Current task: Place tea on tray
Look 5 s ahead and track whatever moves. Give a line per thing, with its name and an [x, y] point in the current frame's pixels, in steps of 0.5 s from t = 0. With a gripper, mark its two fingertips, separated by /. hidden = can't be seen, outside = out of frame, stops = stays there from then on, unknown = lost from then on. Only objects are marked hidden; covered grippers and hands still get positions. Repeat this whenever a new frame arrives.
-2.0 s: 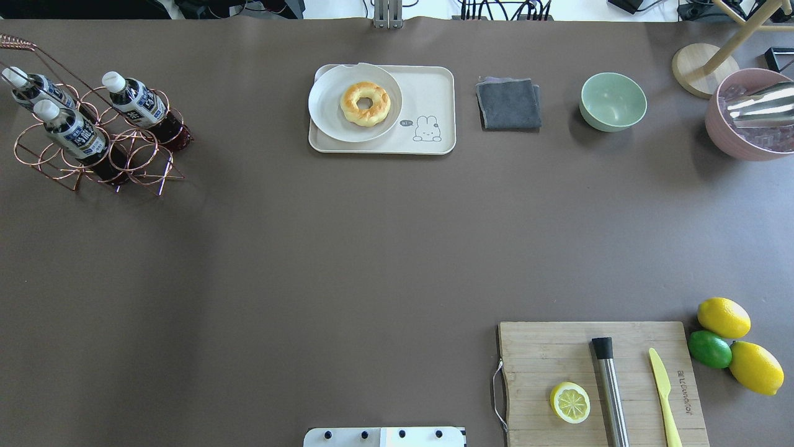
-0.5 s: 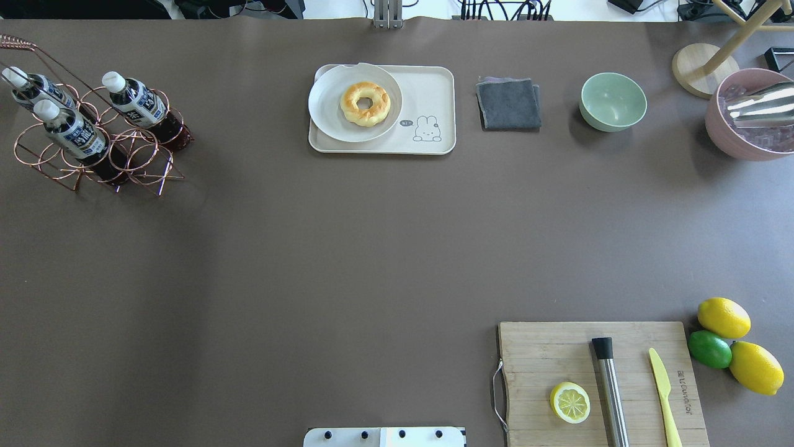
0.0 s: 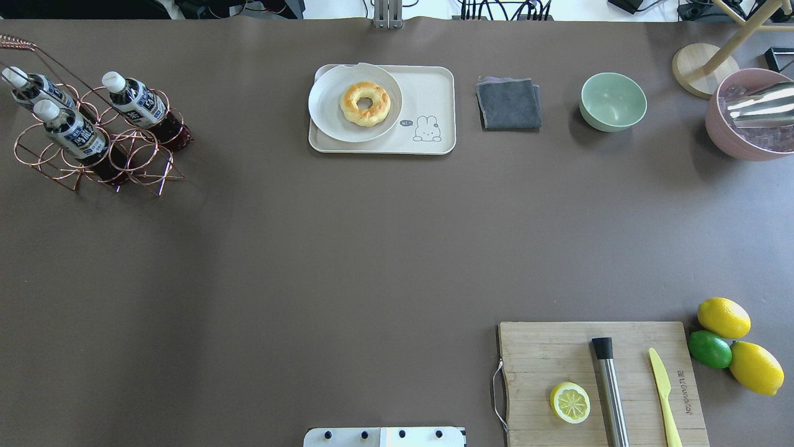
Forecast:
tea bottle with white cap: [84, 145] [84, 145] [84, 145] [84, 145] [84, 145] [85, 146] [86, 148] [88, 151] [86, 151] [80, 147] [53, 123]
robot's left gripper: outside outside outside outside outside/[29, 130] [23, 116]/[70, 123] [34, 115]/[77, 124] [38, 116]/[75, 126] [37, 121]/[65, 127] [34, 122]/[53, 126] outside/[3, 90]

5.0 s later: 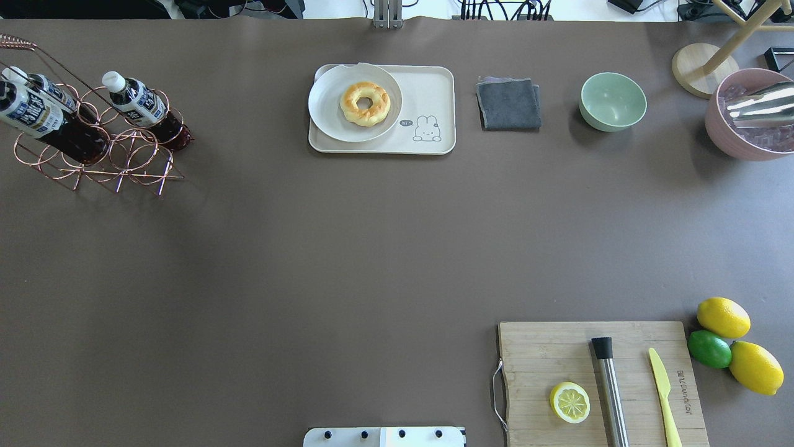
tea bottle with white cap: [52, 122] [36, 99] [100, 108] [221, 137] [316, 177] [352, 200] [370, 219] [373, 228] [378, 235] [382, 241] [382, 243]
robot's left gripper: outside outside [11, 42]/[39, 43] [182, 92]/[209, 92] [294, 138]/[318, 138] [342, 170]/[364, 171] [353, 189]/[375, 191] [358, 199]/[379, 201] [364, 207]/[385, 209] [368, 212]/[389, 214] [368, 216]/[391, 218]

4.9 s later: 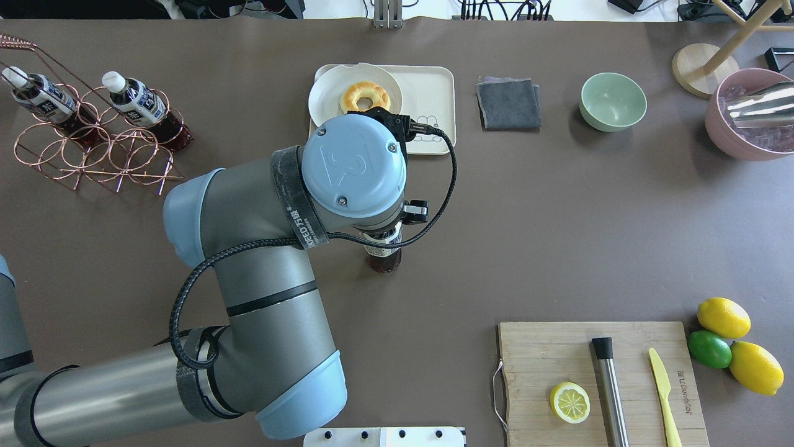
tea bottle with white cap: [382, 243] [382, 243] [382, 243] [382, 243] [382, 243] [382, 243] [382, 243] [382, 243] [381, 242] [389, 206] [412, 133]
robot's left gripper: [369, 215]/[390, 217] [354, 213]/[406, 218] [306, 188]/[362, 192] [221, 164]/[276, 170] [150, 153]/[203, 163] [132, 157]/[185, 167] [54, 164]/[108, 175] [35, 171]/[87, 181] [24, 179]/[76, 189] outside/[46, 190] outside
robot's right gripper: outside outside [793, 146]/outside [624, 124]/[674, 118] [460, 164]/[518, 164] [370, 194]/[429, 192] [356, 207]/[408, 205] [358, 221]/[403, 218] [364, 223]/[388, 221] [371, 185]/[392, 184] [408, 98]/[429, 97]

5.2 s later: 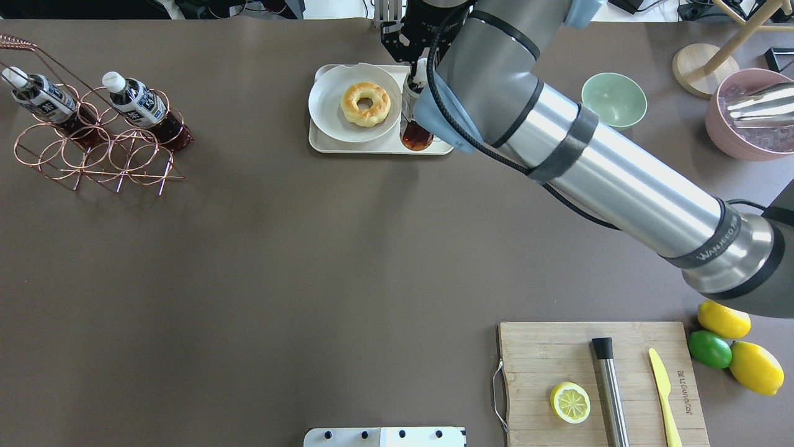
tea bottle with white cap: [421, 108] [430, 90] [438, 74] [433, 78] stops
robot's right gripper: [410, 75]/[430, 74] [428, 36]/[447, 36] [430, 40]/[447, 39] [424, 46]/[442, 45] [410, 31]/[457, 29] [498, 36]/[553, 30] [676, 93]/[727, 78] outside outside outside outside

